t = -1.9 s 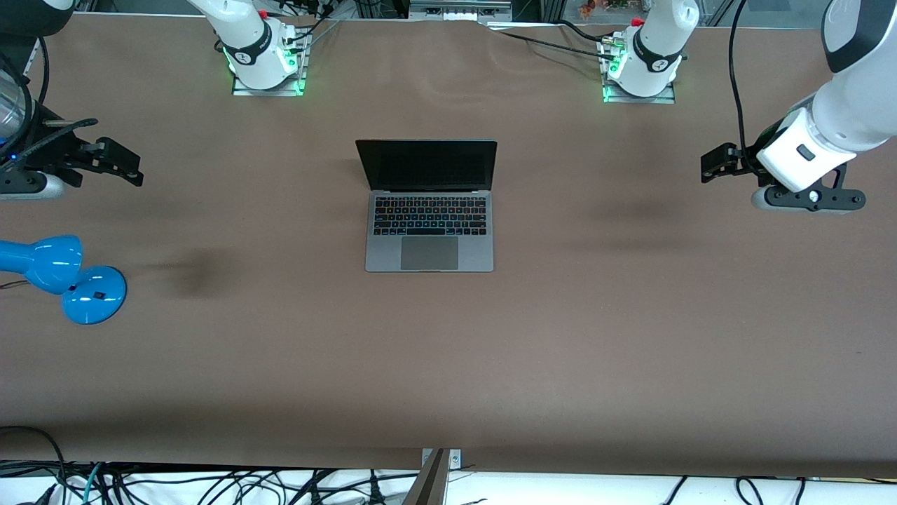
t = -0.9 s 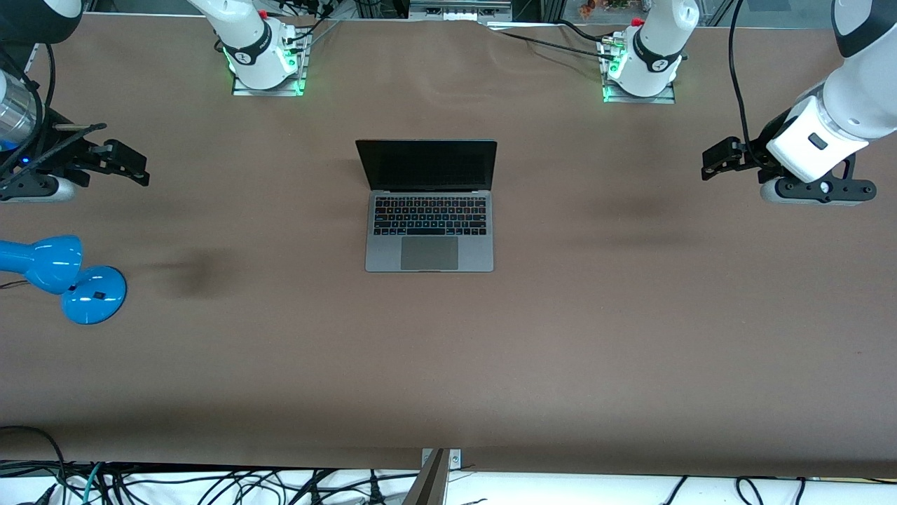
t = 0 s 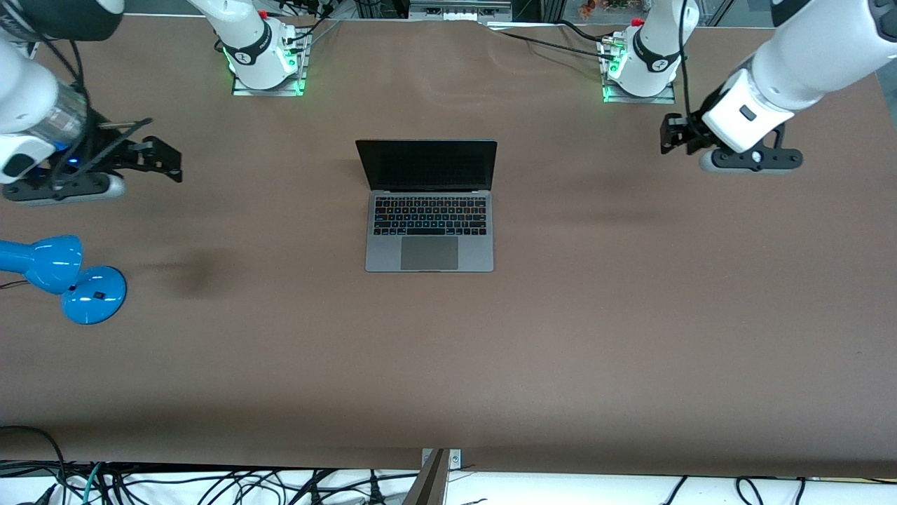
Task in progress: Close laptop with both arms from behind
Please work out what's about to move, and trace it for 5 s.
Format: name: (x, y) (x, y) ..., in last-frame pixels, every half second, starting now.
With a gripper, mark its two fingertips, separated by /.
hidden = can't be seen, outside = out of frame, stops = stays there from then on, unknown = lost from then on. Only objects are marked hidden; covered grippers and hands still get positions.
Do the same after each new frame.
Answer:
robot's left gripper: (662, 149)/(689, 149) (626, 130)/(626, 130) (581, 108)/(581, 108) (545, 106)/(545, 106) (520, 104)/(521, 104) (502, 112)/(503, 112) (496, 126)/(496, 126) (494, 137)/(495, 137) (491, 144)/(491, 144) (489, 152)/(489, 152) (490, 163)/(490, 163)
robot's right gripper: (122, 183)/(177, 178) (156, 181)/(210, 172) (218, 172)/(264, 163) (317, 142)/(325, 142) (346, 137)/(346, 137) (355, 132)/(356, 132) (365, 127)/(365, 127) (370, 125)/(370, 125) (374, 133)/(374, 133) (378, 144)/(378, 144) (369, 156)/(370, 156)

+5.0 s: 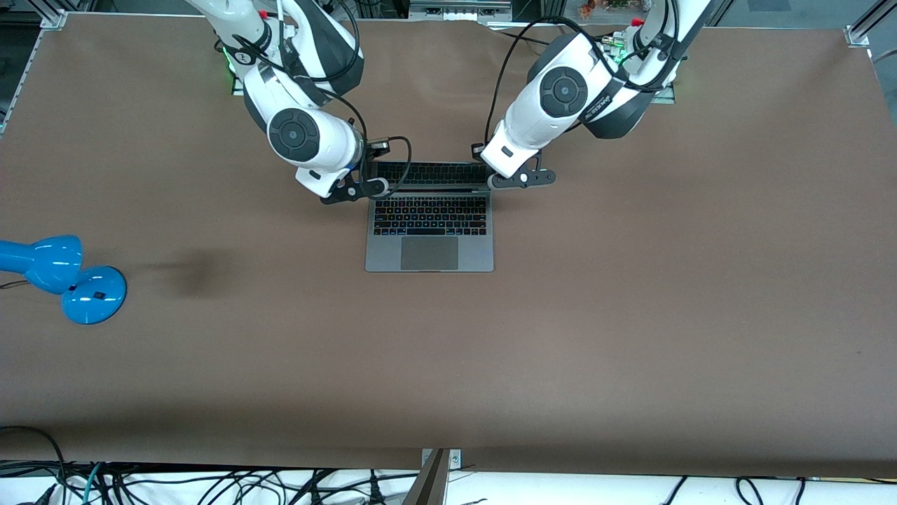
robot's left gripper: (490, 163)/(490, 163) (490, 175)/(491, 175) (492, 187)/(492, 187) (492, 204)/(493, 204) (491, 223)/(491, 223) (491, 233)/(491, 233) (492, 237)/(492, 237) (489, 240)/(490, 240) (489, 243)/(489, 243) (490, 246)/(491, 246) (491, 250)/(491, 250)
robot's right gripper: (369, 156)/(370, 156) (370, 169)/(370, 169) (367, 184)/(367, 184) (369, 194)/(370, 194) (371, 207)/(372, 207) (371, 221)/(372, 221) (370, 231)/(371, 231) (374, 239)/(374, 239) (375, 248)/(376, 248) stops

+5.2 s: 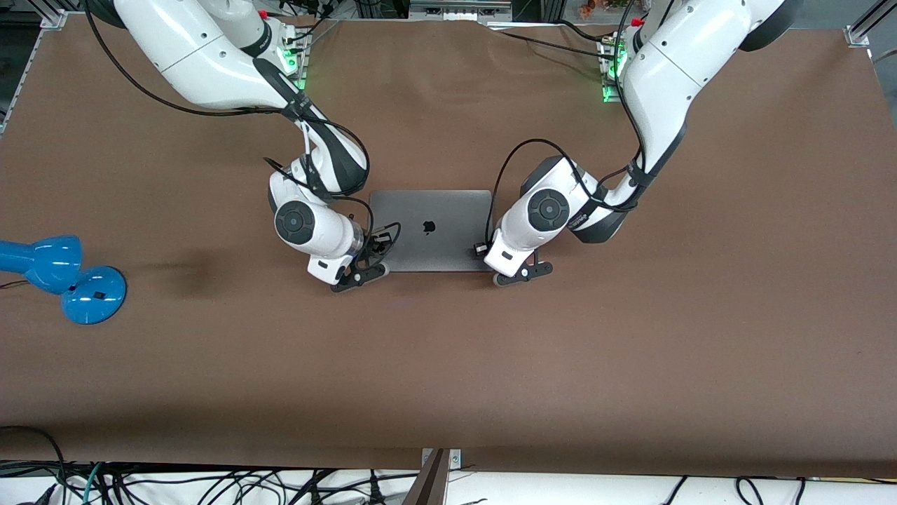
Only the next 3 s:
robot's left gripper: (491, 252)/(491, 252) (492, 259)/(507, 255) (518, 245)/(558, 236) (597, 230)/(645, 226) (695, 214)/(749, 213) (720, 177)/(776, 180) (734, 157)/(789, 161)
robot's right gripper: (379, 255)/(379, 254) (377, 259)/(379, 258) (341, 245)/(356, 239) (231, 220)/(268, 215) (139, 192)/(188, 192) (91, 166)/(145, 172) (69, 157)/(124, 165)

